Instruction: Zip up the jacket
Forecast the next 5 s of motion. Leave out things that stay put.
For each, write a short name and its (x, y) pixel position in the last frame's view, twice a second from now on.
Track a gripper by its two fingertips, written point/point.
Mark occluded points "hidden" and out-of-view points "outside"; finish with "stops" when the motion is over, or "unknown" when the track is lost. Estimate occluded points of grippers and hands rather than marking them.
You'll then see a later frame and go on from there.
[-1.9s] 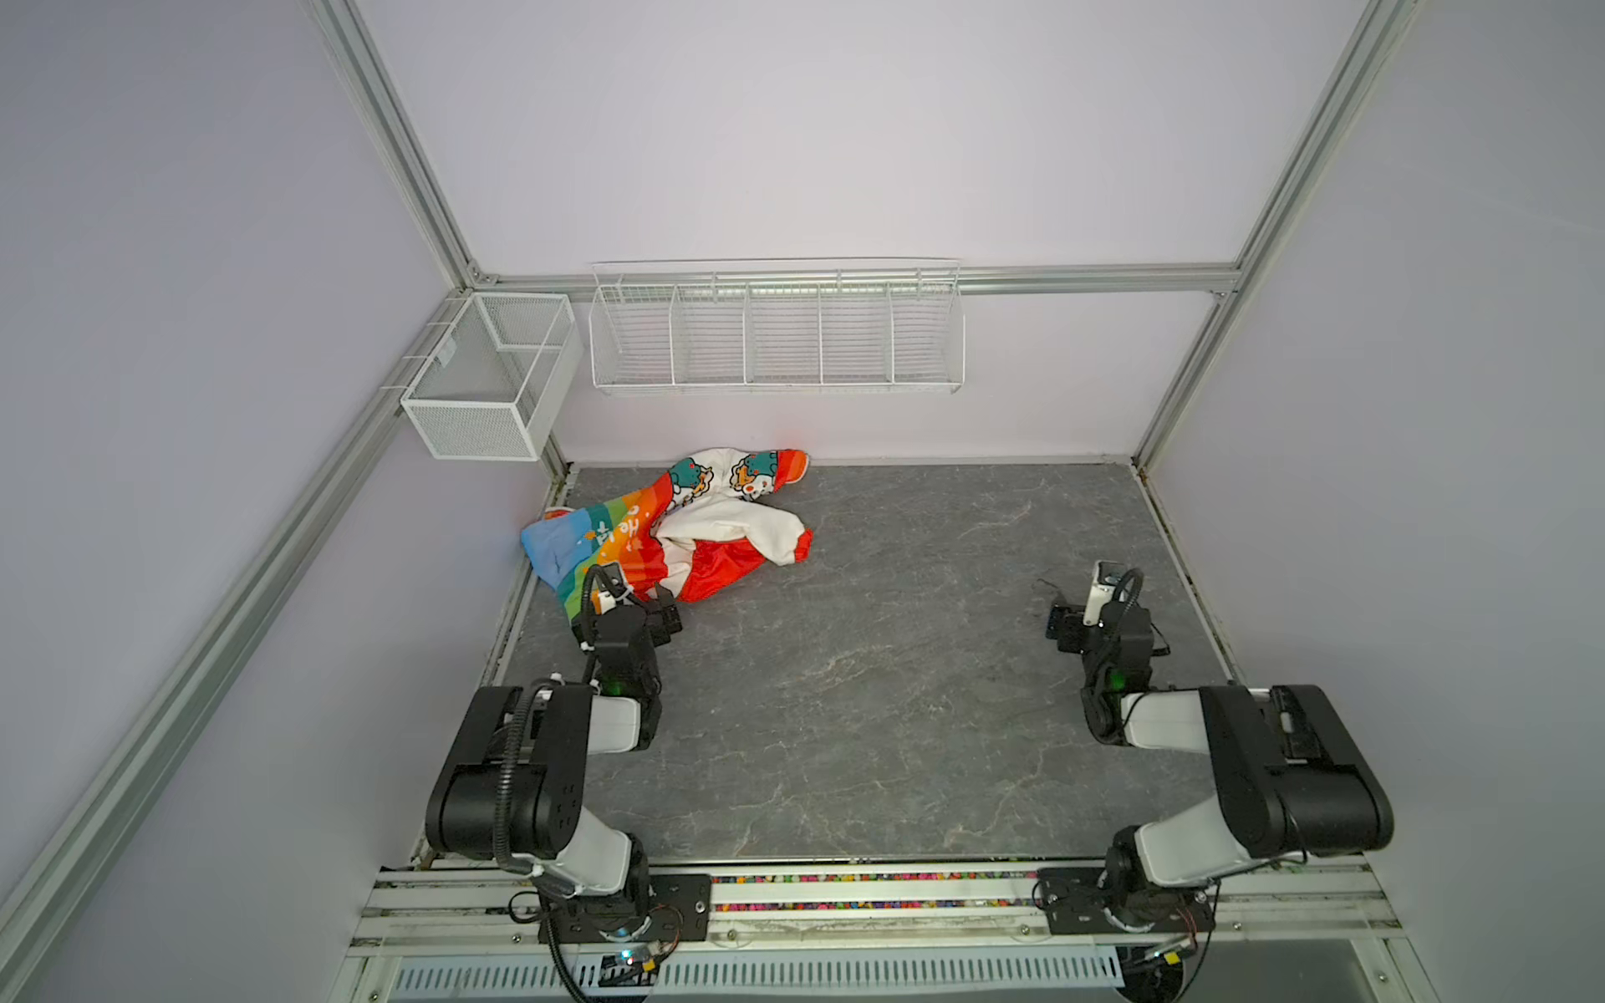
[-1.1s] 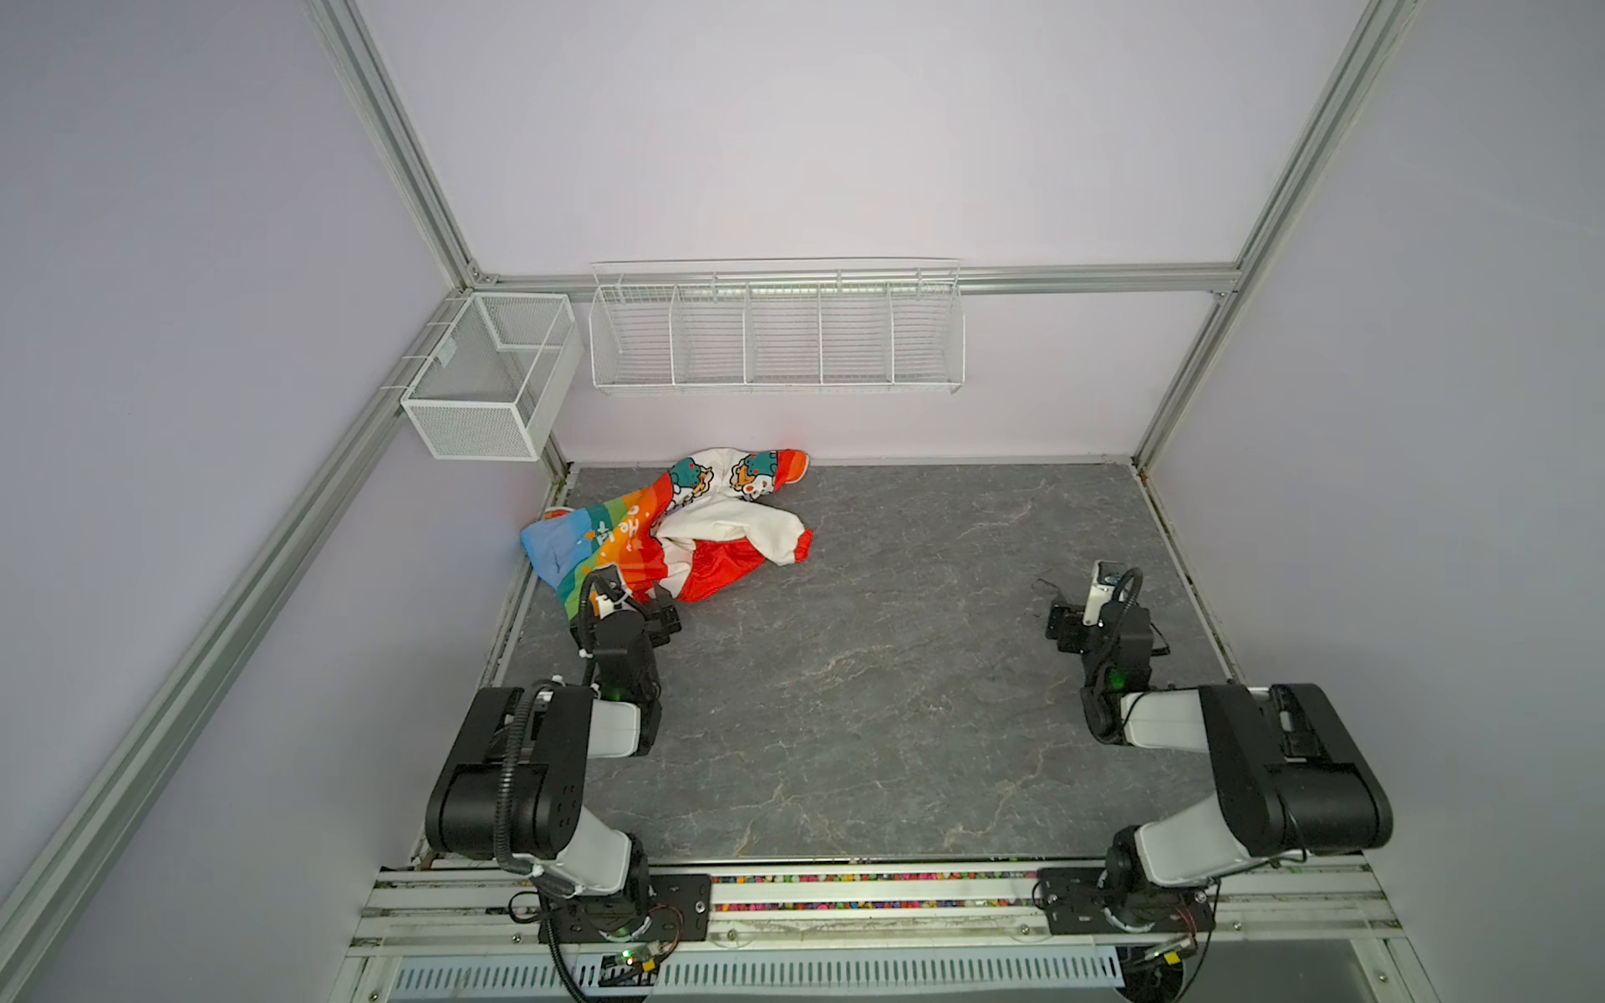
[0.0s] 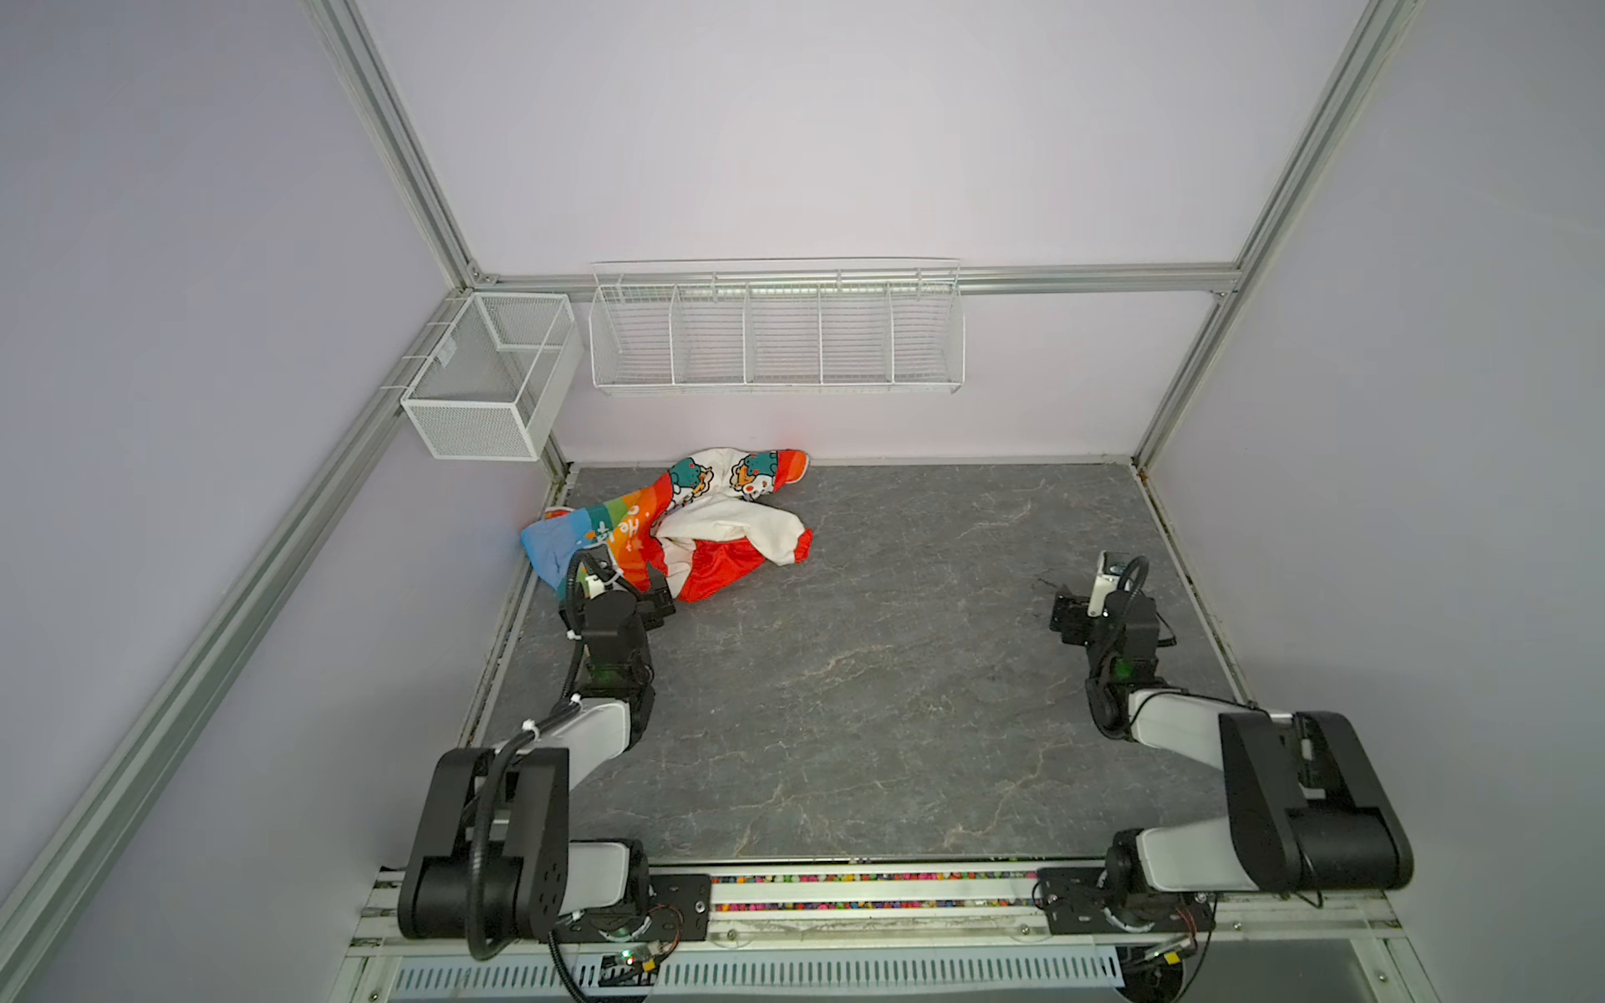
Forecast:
rainbow and white jacket with red hood: (670, 532) (670, 532) (670, 532) (670, 532) (670, 532) (698, 536) (720, 549) (780, 594) (777, 607) (759, 597) (754, 600)
left gripper: (619, 579)/(659, 574) (592, 522)/(625, 514) (625, 569)/(652, 592) (612, 597)/(632, 614) (599, 624)/(612, 637) (635, 588)/(643, 598) (697, 554)/(702, 562) (835, 567)/(835, 574) (818, 577)/(818, 604) (726, 643)/(743, 670) (720, 671)/(734, 693)
right gripper: (1058, 594)/(1093, 597) (1106, 512)/(1136, 522) (1073, 562)/(1073, 589) (1027, 591)/(1029, 622) (980, 619)/(986, 654) (965, 607)/(971, 642) (948, 602)/(960, 637) (948, 602)/(960, 642) (953, 604)/(966, 644) (906, 605)/(916, 637) (839, 561)/(841, 589)

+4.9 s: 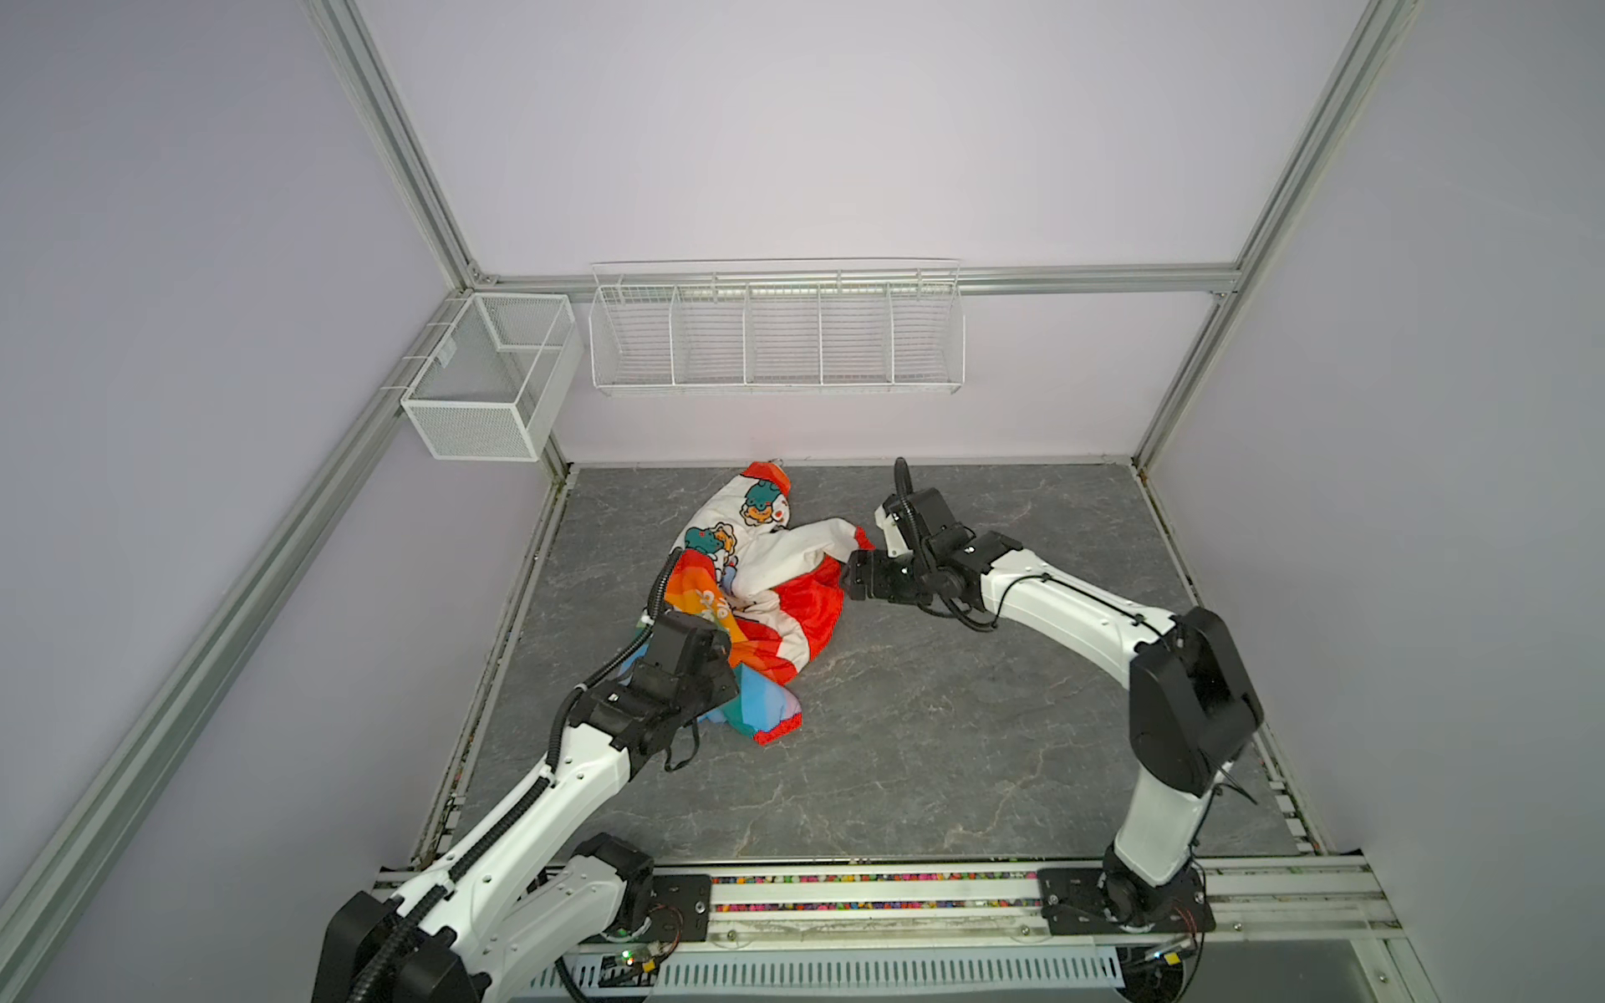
rainbow and white jacket with red hood: (755, 599) (750, 602) (786, 605) (821, 608) (854, 616) (883, 632) (873, 627) stops
left gripper: (720, 667)/(735, 692) (722, 685)/(730, 695) (726, 674)/(733, 683) (730, 663)/(736, 671) (734, 635)/(739, 642) (737, 579)/(742, 587) (745, 569)/(750, 579) (715, 612)/(727, 642) (777, 670)/(793, 700) (839, 711)/(854, 737) (886, 668)/(891, 678)
right gripper: (848, 567)/(850, 597) (805, 539)/(805, 559) (848, 509)/(849, 525) (892, 479)/(894, 492) (944, 476)/(946, 486) (1011, 514)/(1011, 524) (998, 549)/(998, 564) (1023, 549)/(1023, 579) (994, 620)/(995, 649) (973, 676)/(975, 704) (980, 669)/(983, 699)

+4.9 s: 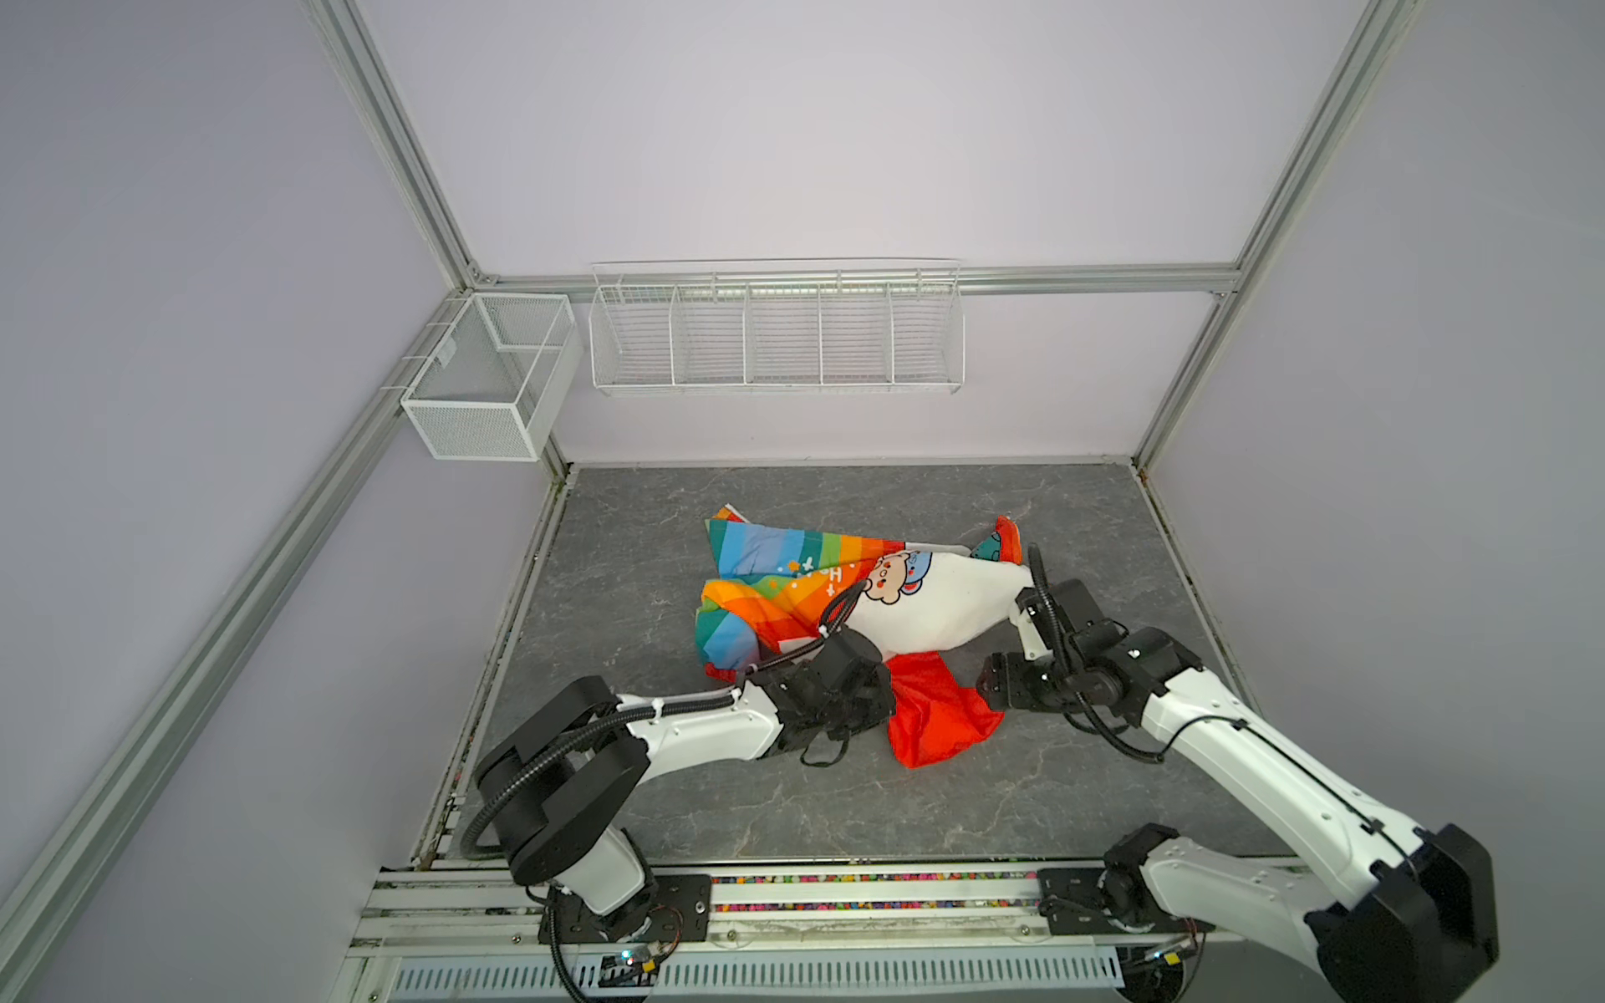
rainbow and white jacket with red hood: (868, 619) (867, 617) (866, 615) (844, 622) (808, 634) (776, 642) (767, 637) (772, 640) (796, 640) (828, 632) (845, 630)
left gripper: (885, 685)/(890, 695) (891, 600)/(894, 610) (896, 515)/(899, 525) (850, 501)/(854, 513) (771, 535)/(777, 550) (713, 593)/(724, 614) (723, 653)/(741, 682) (728, 652)/(738, 667) (740, 632)/(745, 640) (755, 603)/(760, 610) (758, 589)/(763, 596)
right gripper: (980, 672)/(983, 702) (977, 655)/(982, 687) (974, 639)/(981, 673) (959, 626)/(967, 660) (936, 617)/(944, 649) (905, 595)/(910, 624) (869, 568)/(873, 594) (878, 581)/(881, 597) (912, 594)/(914, 604) (975, 591)/(977, 601) (1048, 572)/(1049, 582)

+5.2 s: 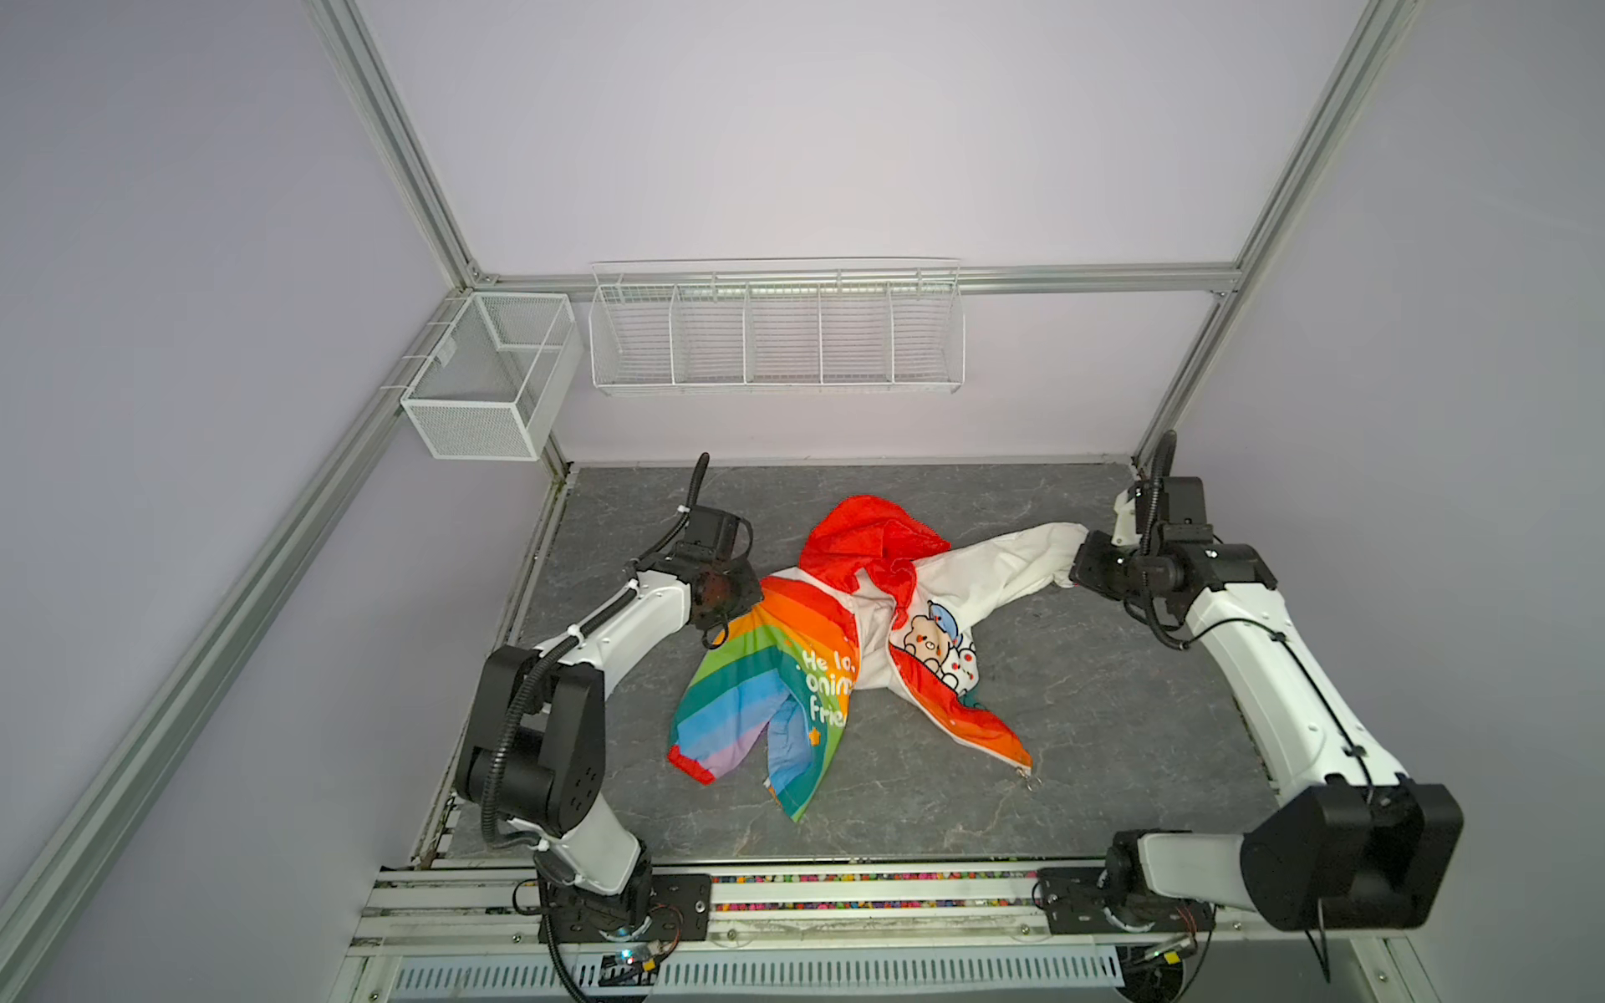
left gripper: (755, 587)/(760, 594) (730, 544)/(735, 552) (773, 562)/(778, 580) (814, 578)/(819, 603) (849, 582)/(850, 607) (883, 586)/(881, 611) (900, 545)/(896, 570) (893, 566)/(886, 589) (900, 588)/(888, 607) (898, 596)/(893, 603) (915, 568)/(910, 575)
right gripper: (1076, 562)/(1076, 572) (1068, 544)/(1071, 557) (1042, 566)/(1050, 586) (1016, 595)/(1028, 620) (994, 647)/(1004, 671) (972, 699)/(980, 722) (974, 704)/(979, 718) (982, 712)/(985, 725) stops

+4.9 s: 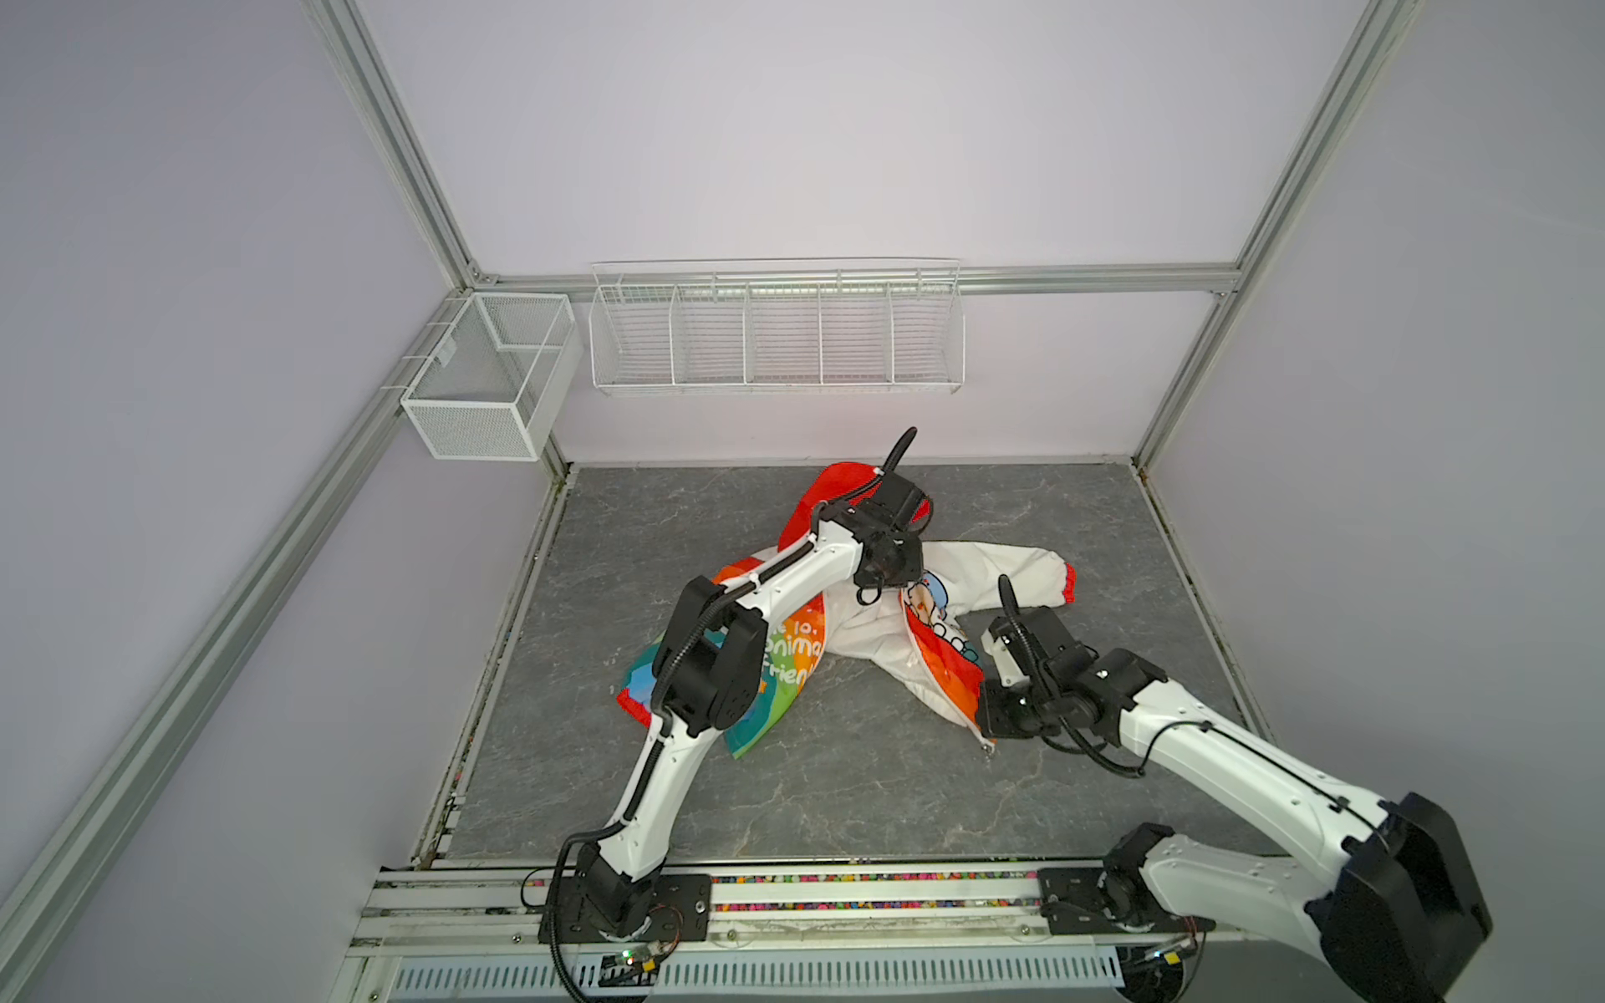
left gripper: (913, 574)/(908, 582) (929, 527)/(924, 535) (891, 507)/(886, 516) (851, 517)/(843, 538) (791, 599)/(792, 626) (785, 660)/(785, 680) (794, 695)/(792, 710) (821, 666)/(818, 688) (801, 685)/(793, 707) (783, 679)/(776, 703) (795, 681)/(790, 707)
right gripper: (980, 720)/(983, 732) (952, 710)/(957, 720) (907, 707)/(916, 726) (920, 692)/(932, 718) (886, 644)/(896, 672) (853, 630)/(862, 654) (828, 621)/(835, 639) (829, 607)/(836, 619) (835, 605)/(842, 619) (832, 594)/(840, 610) (827, 586)/(837, 604)

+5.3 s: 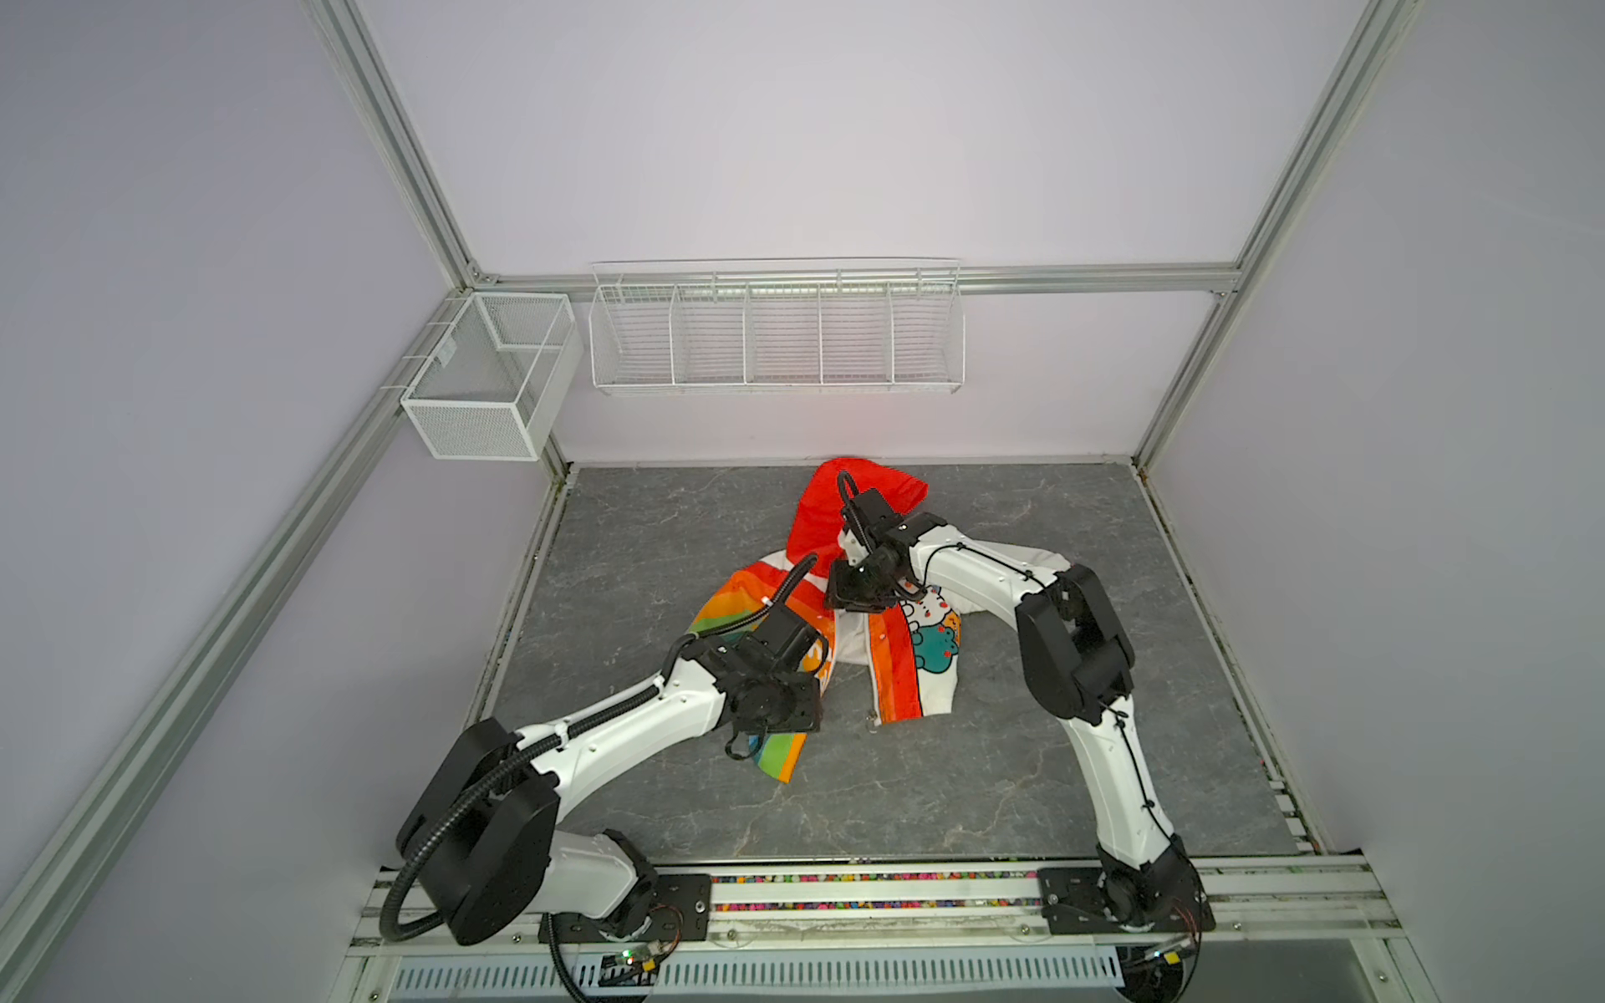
left gripper: (818, 702)/(810, 730) (815, 715)/(801, 739) (816, 712)/(806, 728) (823, 704)/(815, 716) (828, 694)/(822, 705) (828, 680)/(820, 697) (820, 644)/(815, 670) (848, 609)/(838, 632) (845, 609)/(835, 628) (840, 600)/(835, 610) (838, 572)/(833, 582)
right gripper: (830, 592)/(840, 609) (830, 594)/(838, 607) (834, 589)/(841, 602) (842, 581)/(848, 593) (852, 578)/(858, 591) (875, 594)/(885, 612) (870, 677)/(883, 700) (865, 697)/(878, 717) (869, 695)/(879, 707) (890, 703)/(895, 713) (908, 725)/(913, 735)

